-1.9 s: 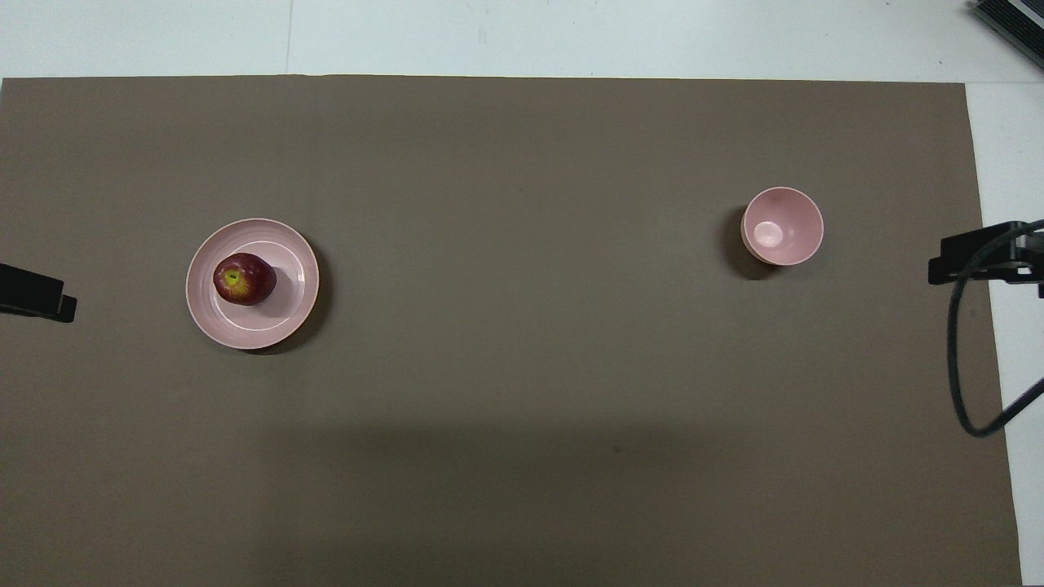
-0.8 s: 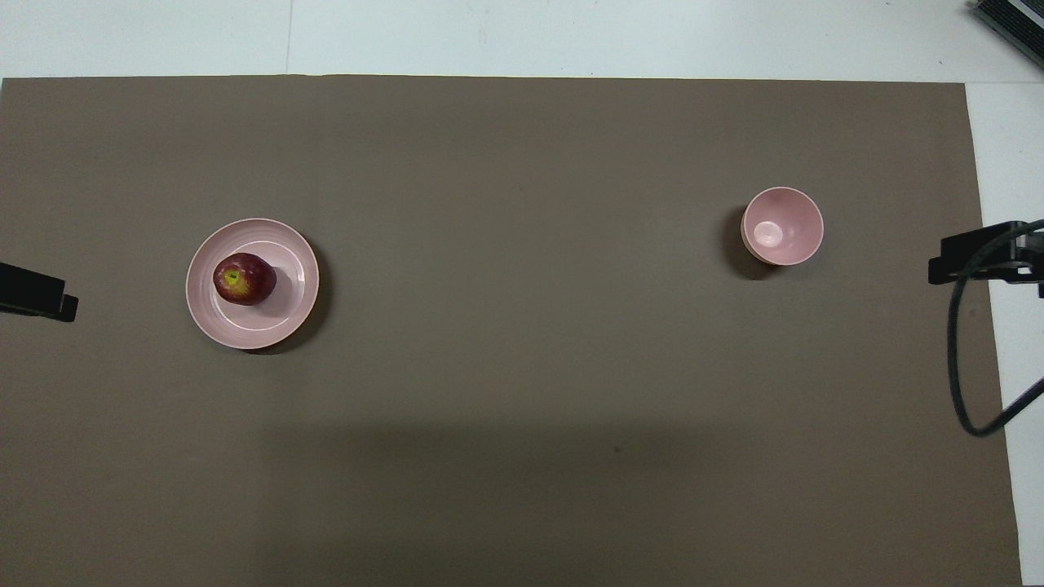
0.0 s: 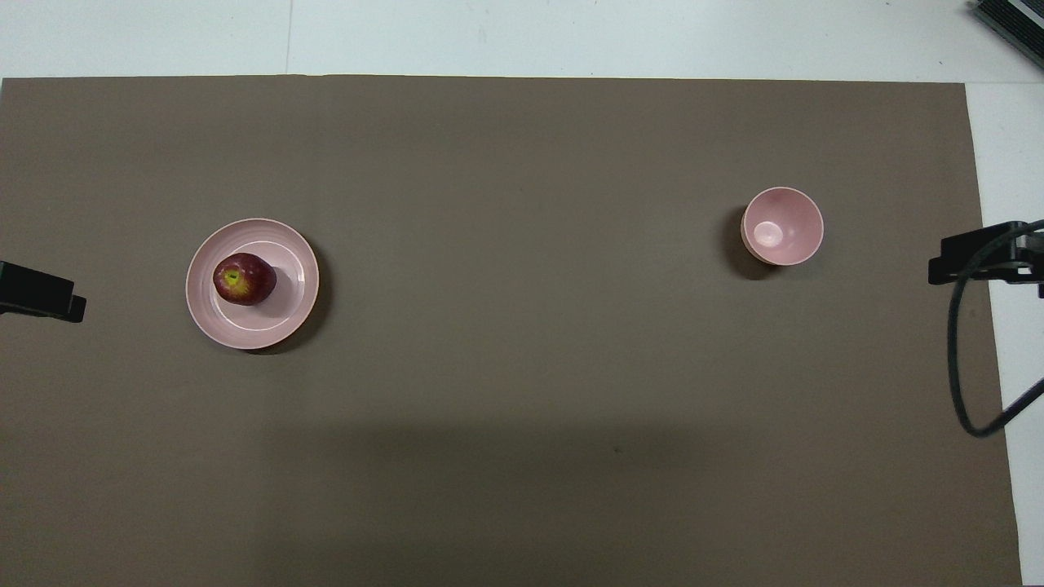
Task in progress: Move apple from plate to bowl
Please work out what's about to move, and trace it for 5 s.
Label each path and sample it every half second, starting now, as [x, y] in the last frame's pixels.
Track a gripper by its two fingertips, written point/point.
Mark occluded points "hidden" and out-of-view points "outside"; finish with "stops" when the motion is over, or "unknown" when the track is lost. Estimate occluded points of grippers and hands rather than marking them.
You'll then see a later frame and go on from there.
red apple: [245, 279] [245, 279] [245, 279] [245, 279] [245, 279] [245, 279] [245, 279] [245, 279] [244, 284] [242, 282] [297, 288]
robot's left gripper: [72, 309]/outside [73, 309]/outside [104, 301]/[5, 295] [163, 274]/[75, 266] [226, 258]/[152, 250] [261, 272]/[197, 266] [268, 268]/[208, 265] [273, 273]/[215, 269] [270, 281]/[220, 278] [253, 275]/[199, 273] [307, 279]/[255, 293]

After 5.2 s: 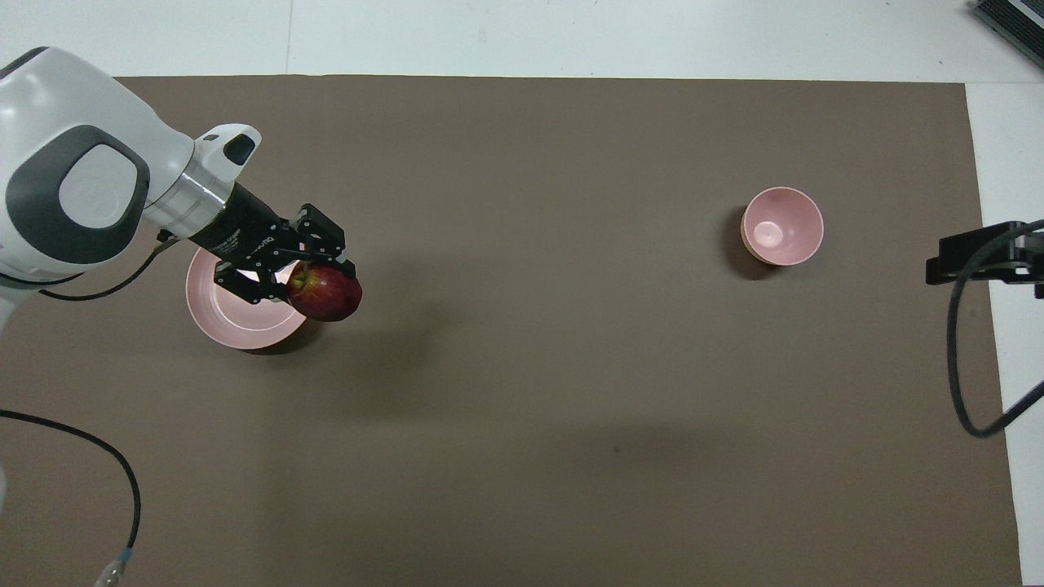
red apple: [325, 290] [404, 284] [498, 286] [589, 295] [631, 309] [668, 319] [695, 327] [705, 335] [706, 338] [708, 336] [741, 327]
robot's left gripper: [347, 273]/[300, 301] [427, 261]/[389, 310] [510, 263]/[473, 326] [618, 260]/[583, 335] [649, 272]/[613, 351] [692, 280]/[658, 364] [714, 285]/[680, 371] [728, 296]/[692, 382] [730, 297]/[694, 382] [723, 279]/[684, 378] [676, 282]/[634, 364]
robot's right gripper: [1033, 286]/[932, 272] [950, 277]/[871, 259] [824, 299]/[761, 283] [739, 340]/[690, 331] [729, 325]/[703, 310] [714, 307]/[704, 283] [708, 317]/[700, 293] [693, 333]/[684, 309] [688, 332]/[680, 310] [697, 325]/[688, 301] [731, 313]/[712, 291]

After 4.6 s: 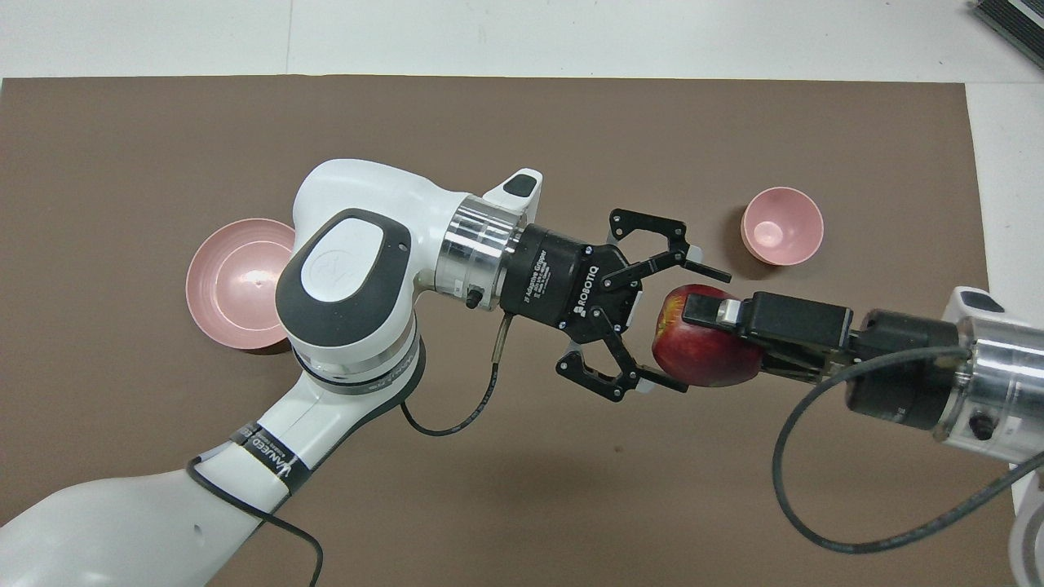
red apple: [708, 336] [750, 324] [789, 314] [816, 301] [828, 258] [803, 224] [790, 225] stops
robot's left gripper: [718, 278]/[679, 375] [662, 283]/[619, 361] [585, 283]/[534, 337] [508, 280]/[446, 306] [436, 253]/[372, 266] [404, 236]/[340, 247] [403, 225]/[340, 235] [346, 210]/[281, 215] [269, 208]/[199, 208] [210, 226]/[128, 226] [133, 266]/[40, 262]
robot's right gripper: [699, 322]/[689, 298] [744, 311]/[720, 291] [825, 298]/[775, 287] [845, 277]/[788, 273] [857, 233]/[798, 234] [841, 214]/[785, 215] [824, 215]/[770, 213] [819, 220]/[765, 217] [822, 216]/[761, 211] [864, 179]/[796, 166] [958, 213]/[874, 189]

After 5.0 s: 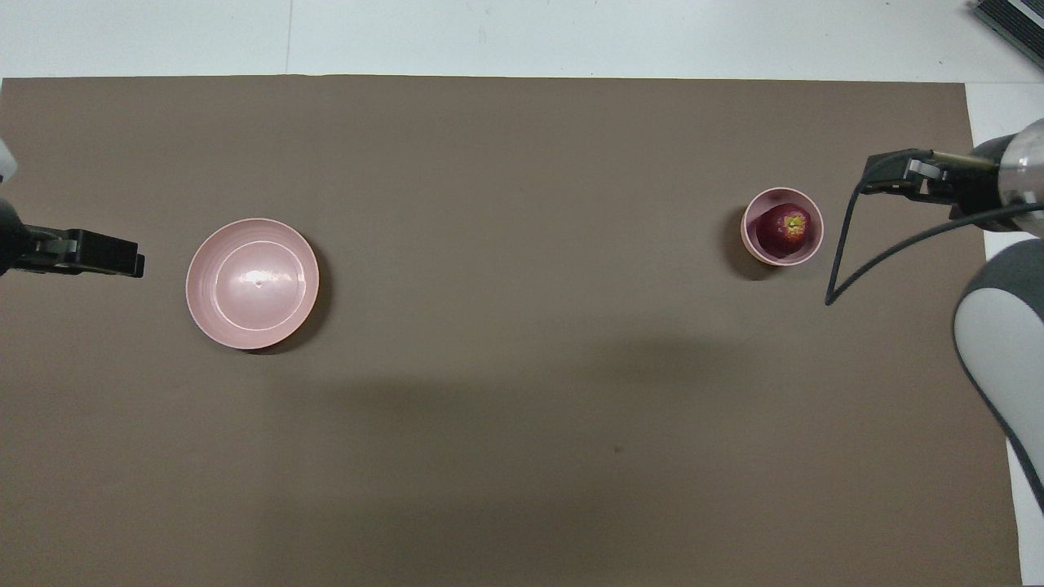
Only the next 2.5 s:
robot's left gripper: [131, 269]/[37, 265] [122, 293]/[28, 289] [105, 306]/[9, 305] stops
robot's right gripper: [964, 217]/[879, 193] [1019, 273]/[923, 244] [1039, 251]/[939, 227] [1040, 246]/[939, 223] [1033, 264]/[932, 246] [1031, 274]/[929, 261]

